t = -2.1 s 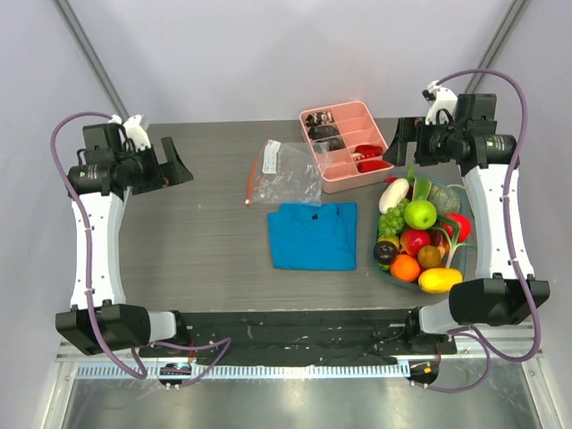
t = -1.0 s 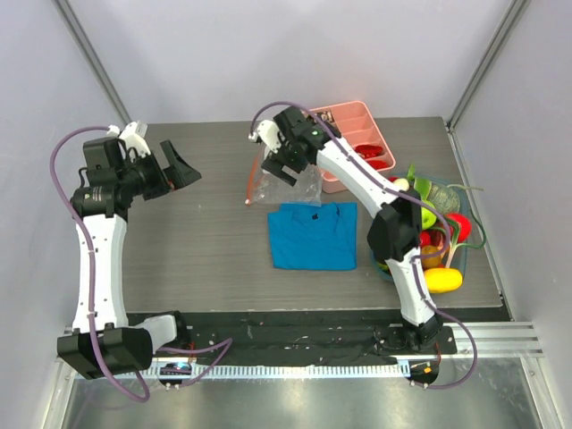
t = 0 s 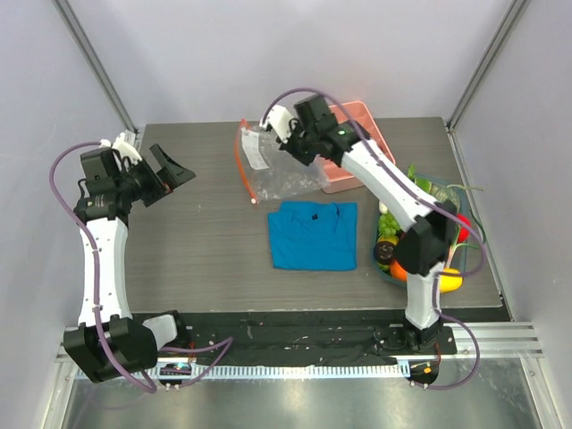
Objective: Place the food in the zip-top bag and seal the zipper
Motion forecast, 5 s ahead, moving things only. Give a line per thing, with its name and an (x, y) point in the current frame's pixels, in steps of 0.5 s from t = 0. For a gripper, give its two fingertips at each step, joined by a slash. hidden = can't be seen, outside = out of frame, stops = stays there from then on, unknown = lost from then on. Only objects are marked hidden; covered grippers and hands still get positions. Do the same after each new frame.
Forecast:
clear zip-top bag with orange zipper: (280, 164) (266, 166) (259, 164) (239, 167) (203, 184) (204, 218) (226, 215) (242, 210) (245, 210) (246, 215) (243, 224)
robot's left gripper: (172, 188)/(193, 173) (190, 178)/(200, 168) (216, 174)/(221, 174) (224, 173)/(224, 173) (185, 191)/(185, 191) (213, 210)/(213, 210) (239, 201)/(239, 201) (237, 204)/(249, 195) (254, 204)/(261, 200) (225, 205)/(225, 205) (230, 214)/(230, 214)
robot's right gripper: (293, 154)/(293, 154) (296, 148)/(296, 148) (292, 148)/(292, 148) (279, 159)/(287, 149) (267, 168)/(288, 158) (243, 190)/(263, 192) (246, 205)/(257, 206) (256, 204)/(256, 204) (255, 204)/(255, 204) (272, 208)/(272, 208) (263, 210)/(280, 199)

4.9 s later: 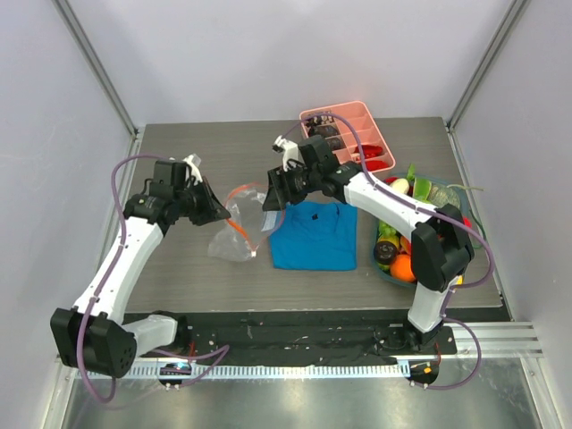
clear zip-top bag with orange zipper: (248, 223) (230, 224) (233, 223) (236, 223) (238, 223) (247, 223) (254, 224) (262, 229) (283, 225) stops
dark purple round fruit: (385, 252) (385, 252) (385, 252) (385, 252) (383, 248) (348, 219) (296, 208) (251, 234) (280, 239) stops
robot's left gripper: (228, 214)/(228, 214) (234, 210)/(234, 210) (239, 208)/(239, 208) (242, 206)/(242, 206) (244, 207)/(244, 207) (248, 208)/(248, 208) (259, 201)/(259, 201) (265, 203)/(265, 203) (267, 213)/(267, 213) stops
robot's right gripper: (264, 209)/(277, 202) (304, 209)/(321, 189) (376, 261)/(394, 237) (381, 267)/(398, 243) (383, 260)/(393, 244) (359, 221)/(371, 203) (278, 213)/(284, 193) (271, 228)/(281, 196) (301, 213)/(318, 179) (392, 208)/(422, 191) (406, 225)/(437, 213)

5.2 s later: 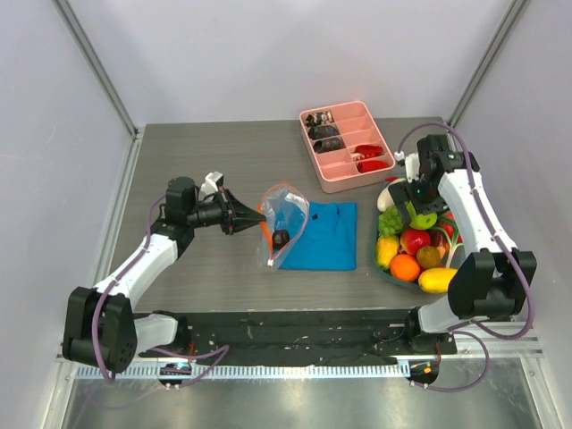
green apple: (420, 214) (399, 202) (352, 175) (278, 211) (285, 232) stops
robot's right gripper: (406, 225)/(437, 214) (410, 222)/(437, 213) (339, 188)/(358, 169) (271, 224)/(280, 197) (285, 222)/(298, 190) (373, 239)/(399, 213) (413, 259)/(440, 237) (416, 277)/(440, 258) (419, 273)/(443, 257) (422, 260)/(439, 250) (399, 205)/(415, 195)

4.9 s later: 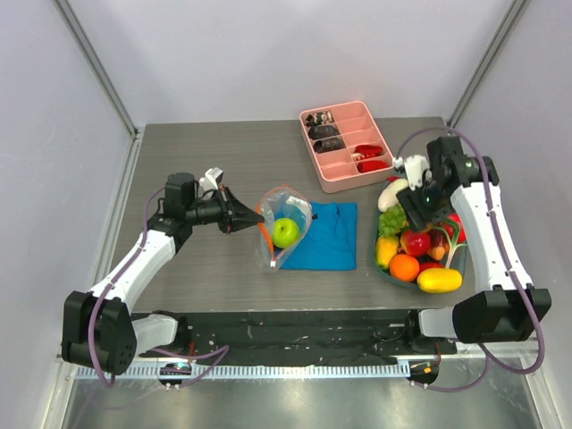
brown kiwi: hidden (324, 186) (293, 231) (276, 255) (275, 256) (275, 256) (275, 256) (275, 256) stops
red apple: (415, 241) (415, 241) (415, 241) (415, 241) (415, 242) (416, 242) (417, 238) (342, 203) (293, 198) (292, 231) (293, 231)
robot's right gripper: (415, 231)/(432, 221) (321, 197)/(330, 181) (282, 229)/(291, 200) (357, 189)/(379, 169) (407, 249)/(433, 236) (404, 248)/(431, 238) (406, 247)/(430, 239) (357, 192)/(376, 173) (285, 220)/(293, 192) (309, 220)/(321, 189) (399, 251)/(422, 228)

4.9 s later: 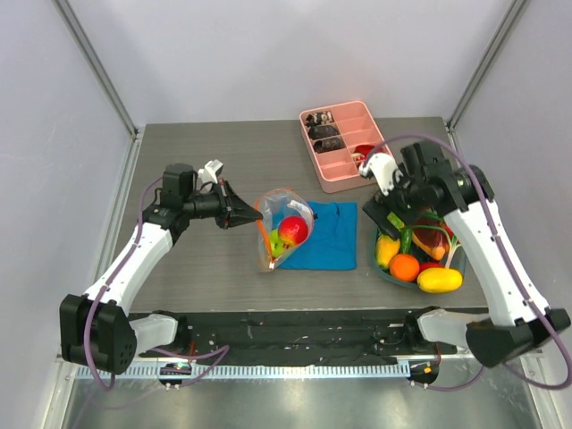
clear zip-top bag with orange zipper: (283, 229) (283, 229) (283, 229) (283, 229) (283, 229) (281, 228) (269, 231) (265, 232) (272, 230) (273, 231) (263, 224)
dark purple round fruit: hidden hidden hidden hidden hidden hidden (240, 232) (242, 237) (248, 245) (251, 248) hidden
green apple: (281, 242) (281, 242) (281, 242) (281, 242) (281, 242) (279, 242) (264, 239) (257, 239) (266, 243) (269, 247) (272, 231)
brown kiwi: (271, 257) (271, 257) (271, 257) (271, 257) (271, 257) (267, 256) (247, 252) (238, 253) (249, 260) (253, 265) hidden
red apple: (293, 231) (293, 231) (293, 231) (293, 231) (293, 231) (292, 230) (282, 232) (280, 230) (287, 226) (289, 229) (269, 230)
orange: (405, 267) (405, 267) (405, 268) (406, 263) (391, 221) (333, 195) (285, 210) (267, 222) (256, 221) (257, 221) hidden
robot's left gripper: (261, 215)/(261, 215) (261, 215)/(261, 215) (261, 215)/(261, 215) (261, 215)/(261, 215) (261, 215)/(261, 215) (261, 215)/(261, 215) (261, 206)/(261, 206) (263, 202)/(263, 202) (262, 200)/(262, 200) (262, 200)/(262, 200) (239, 193)/(239, 193)
robot's right gripper: (384, 231)/(406, 204) (404, 268)/(427, 250) (394, 274)/(416, 259) (396, 276)/(414, 263) (388, 230)/(406, 216) (333, 198)/(345, 173) (279, 228)/(283, 201) (270, 229)/(276, 201) (281, 214)/(295, 180) (309, 218)/(327, 202) (292, 192)/(292, 192)

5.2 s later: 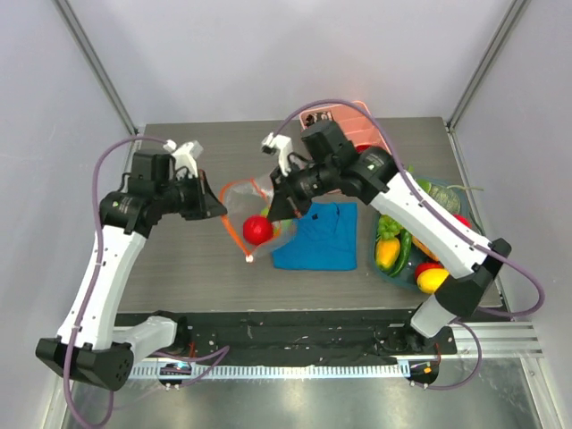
clear zip-top bag with orange zipper: (257, 219) (267, 234) (262, 236) (262, 236) stops
green apple: (273, 221) (269, 239) (254, 235) stops
brown kiwi: hidden (280, 261) (259, 263) stops
red apple: (257, 230) (268, 253) (275, 252) stops
orange: hidden (283, 219) (264, 226) stops
watermelon slice: (419, 196) (419, 196) (419, 196) (419, 196) (419, 196) (419, 196) (419, 196) (418, 197) (427, 193) (353, 184) (296, 209)
robot's left gripper: (227, 210)/(227, 210) (228, 221)/(228, 221) (233, 233)/(233, 233) (235, 231)/(235, 231) (236, 230)/(236, 230) (237, 228)/(237, 228) (237, 228)/(237, 228) (237, 227)/(237, 227) (237, 227)/(237, 227) (237, 226)/(237, 226) (241, 221)/(241, 221)
robot's right gripper: (270, 216)/(270, 216) (279, 217)/(279, 217) (289, 218)/(305, 201) (390, 185)/(418, 177) (423, 187)/(451, 192) (414, 181)/(438, 189) (408, 184)/(432, 192) (412, 187)/(426, 192) (425, 180)/(439, 187) (356, 169)/(365, 173) (296, 195)/(305, 199)

